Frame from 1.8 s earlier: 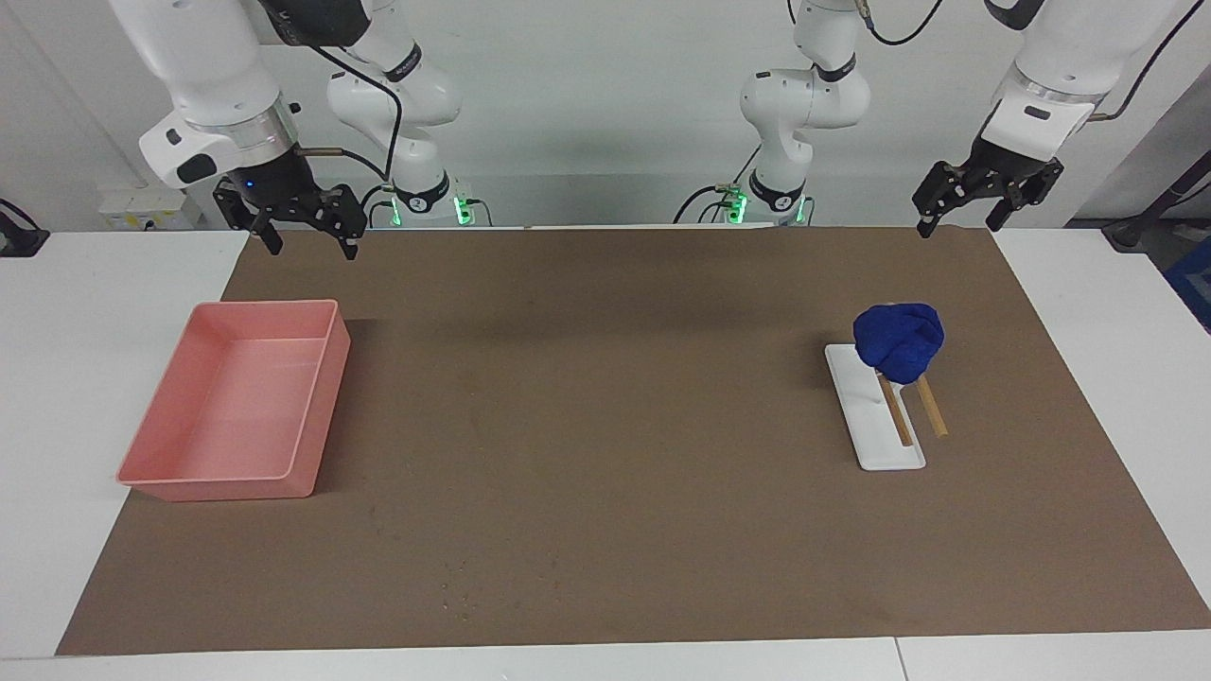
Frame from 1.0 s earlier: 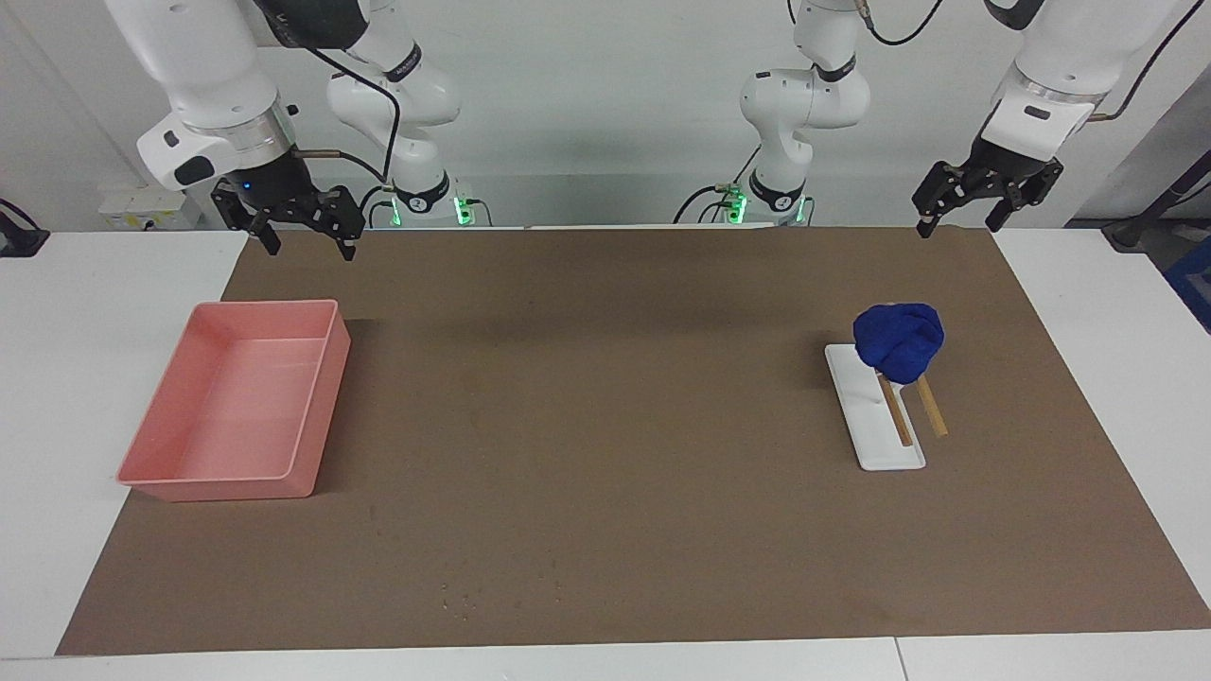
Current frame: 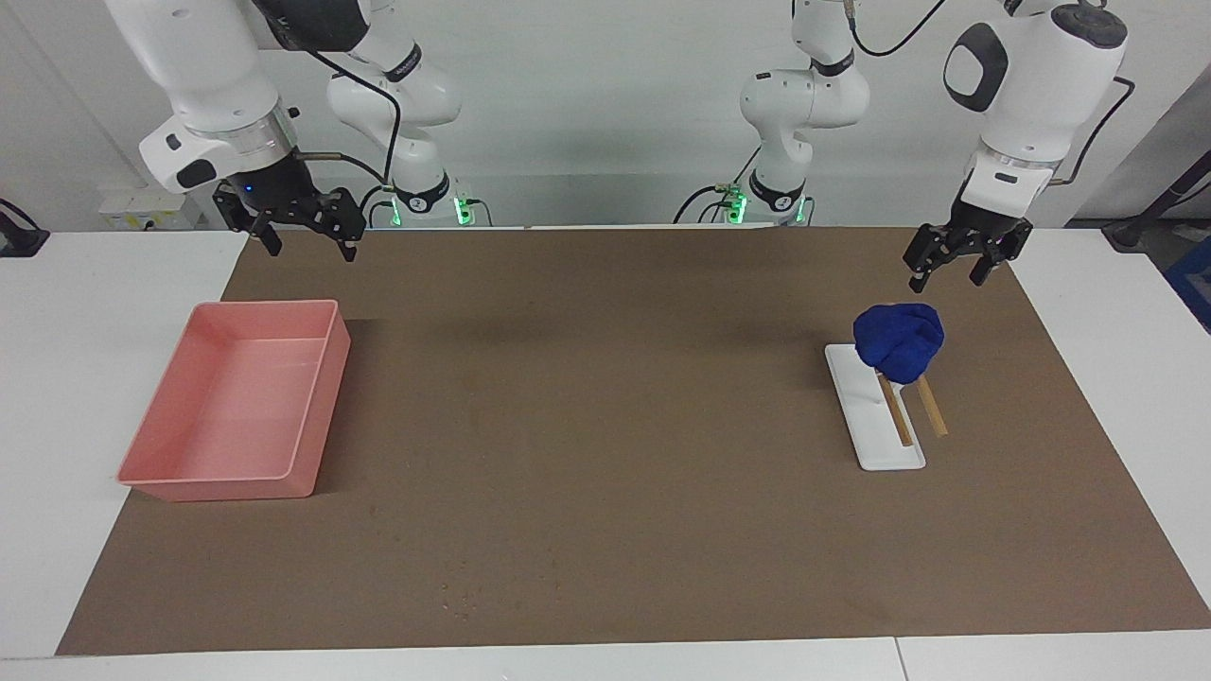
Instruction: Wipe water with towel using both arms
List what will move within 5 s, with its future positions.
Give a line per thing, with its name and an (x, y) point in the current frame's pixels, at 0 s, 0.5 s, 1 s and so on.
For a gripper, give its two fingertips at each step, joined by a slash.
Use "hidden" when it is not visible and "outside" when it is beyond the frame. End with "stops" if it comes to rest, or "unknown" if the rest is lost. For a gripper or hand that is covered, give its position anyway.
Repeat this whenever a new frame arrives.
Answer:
blue towel: (899, 340) (899, 340) (899, 340) (895, 340) (895, 311) (795, 296) (712, 287) (634, 272) (610, 274) (590, 275) (582, 277)
robot's left gripper: (918, 298)/(972, 290) (901, 330)/(954, 323) (900, 338)/(946, 331) (910, 333)/(923, 331) (917, 296)/(927, 294) (825, 281)/(832, 277) (716, 268)/(721, 264) (629, 249)/(632, 245) (615, 251)/(615, 247) (606, 250)/(605, 246) (600, 249)/(599, 244)
robot's right gripper: (280, 251)/(349, 256) (281, 252)/(350, 257) (283, 252)/(351, 258) (283, 250)/(351, 256) (283, 250)/(351, 256) (299, 253)/(364, 263) (415, 236)/(458, 263) (507, 220)/(534, 255) (539, 218)/(558, 257) (557, 230)/(569, 267) (550, 233)/(559, 267)

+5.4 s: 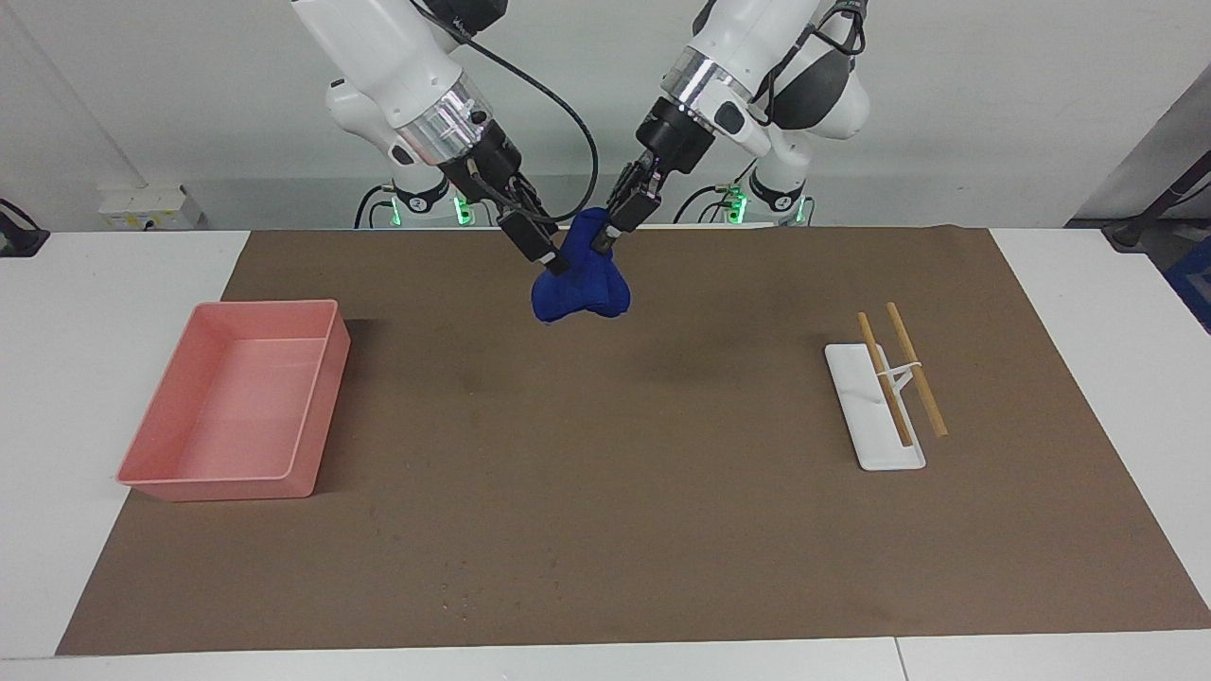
blue towel: (581, 274) (581, 274) (581, 272) (578, 274) (554, 294) (495, 363) (470, 445) (473, 453) (471, 422) (472, 382) (474, 344)
robot's left gripper: (599, 249)/(598, 244) (599, 249)/(598, 244) (599, 249)/(597, 244) (597, 250)/(595, 245) (608, 255)/(615, 236) (735, 256)/(767, 234) (885, 241)/(933, 227) (934, 226)/(998, 217) (952, 238)/(1017, 229) (941, 236)/(1006, 229) (937, 237)/(1002, 230)
robot's right gripper: (554, 237)/(563, 272) (566, 253)/(572, 276) (570, 263)/(573, 272) (569, 266)/(571, 272) (555, 276)/(557, 281) (479, 345)/(482, 350) (463, 450)/(466, 454) (470, 446)/(474, 451) (471, 405)/(476, 409) (472, 366)/(476, 371) (475, 320)/(479, 325)

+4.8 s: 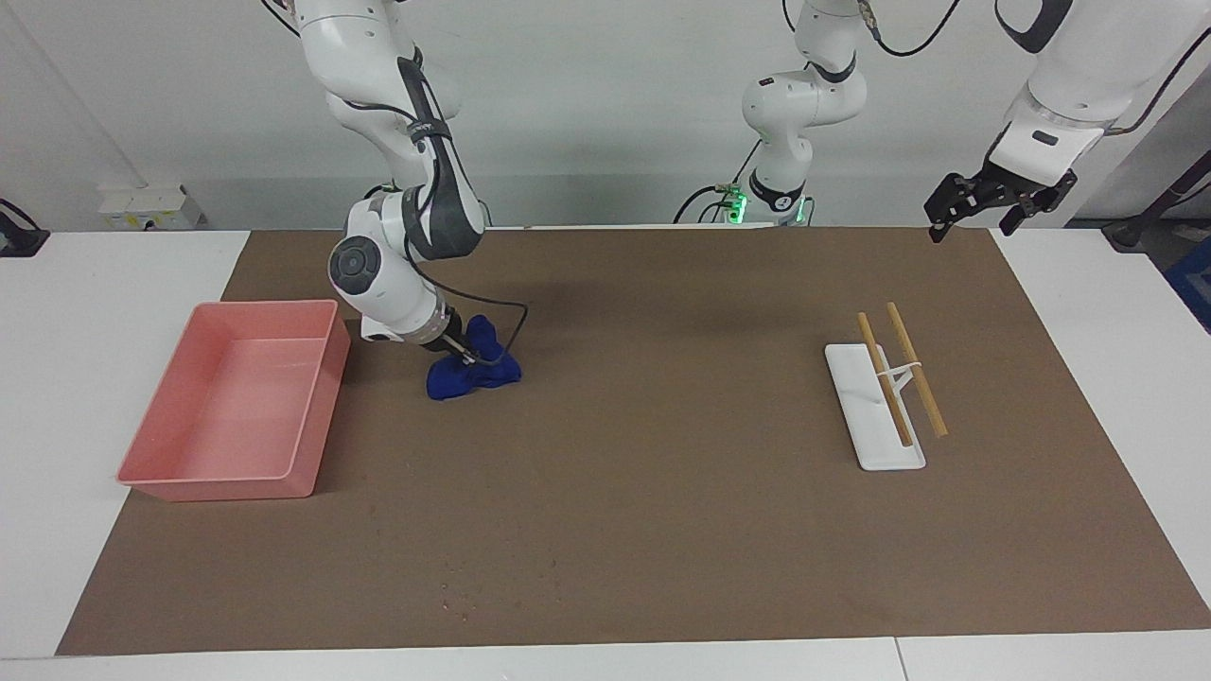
blue towel: (473, 363) (475, 323) (480, 271) (488, 261) (504, 291) (472, 317) (404, 322) (357, 320) (254, 380) (258, 374) (263, 368)
robot's left gripper: (937, 237)/(1003, 230) (935, 237)/(1000, 230) (934, 237)/(999, 230) (920, 237)/(986, 233) (920, 239)/(985, 235) (920, 240)/(985, 236) (913, 241)/(978, 240) stops
robot's right gripper: (472, 340)/(477, 344) (481, 297)/(485, 302) (480, 264)/(484, 269) (494, 262)/(498, 266) (514, 295)/(519, 299) (462, 327)/(467, 331) (405, 317)/(410, 321) (279, 334)/(286, 337) (237, 375)/(244, 377) (245, 355)/(257, 358) (193, 327)/(247, 338)

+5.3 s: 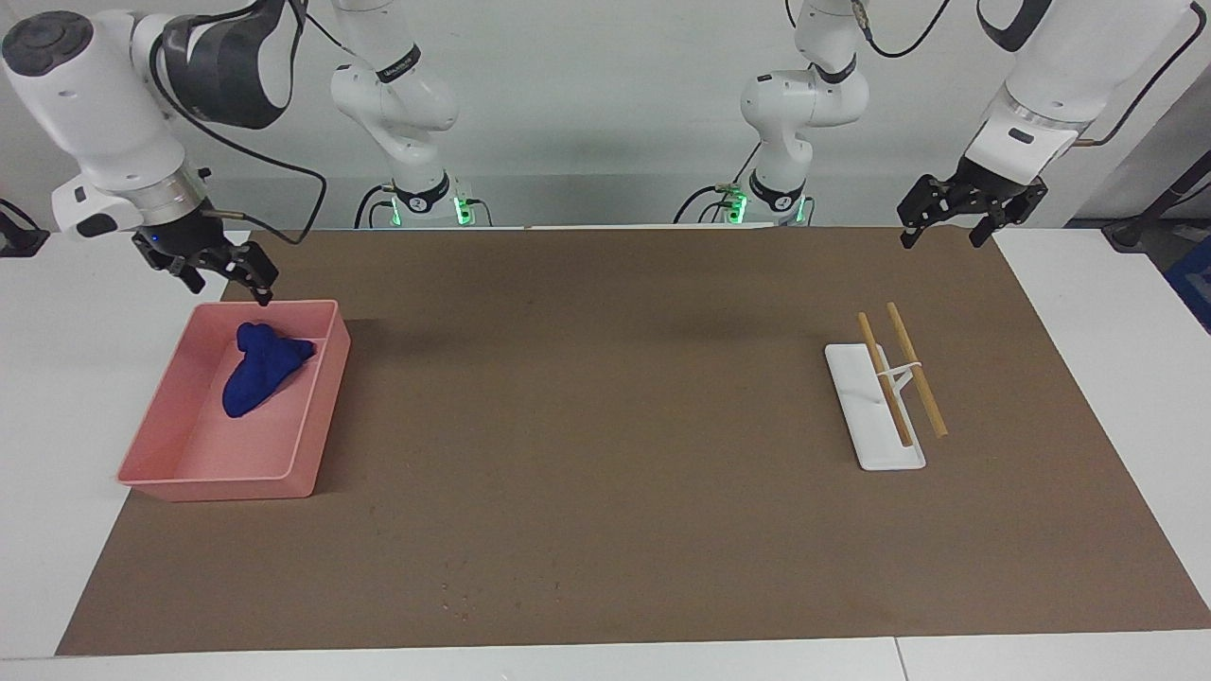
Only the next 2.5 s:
robot's right gripper: (197, 291)/(259, 304) (272, 245)/(340, 256) (271, 234)/(339, 245) (271, 233)/(339, 244) stops

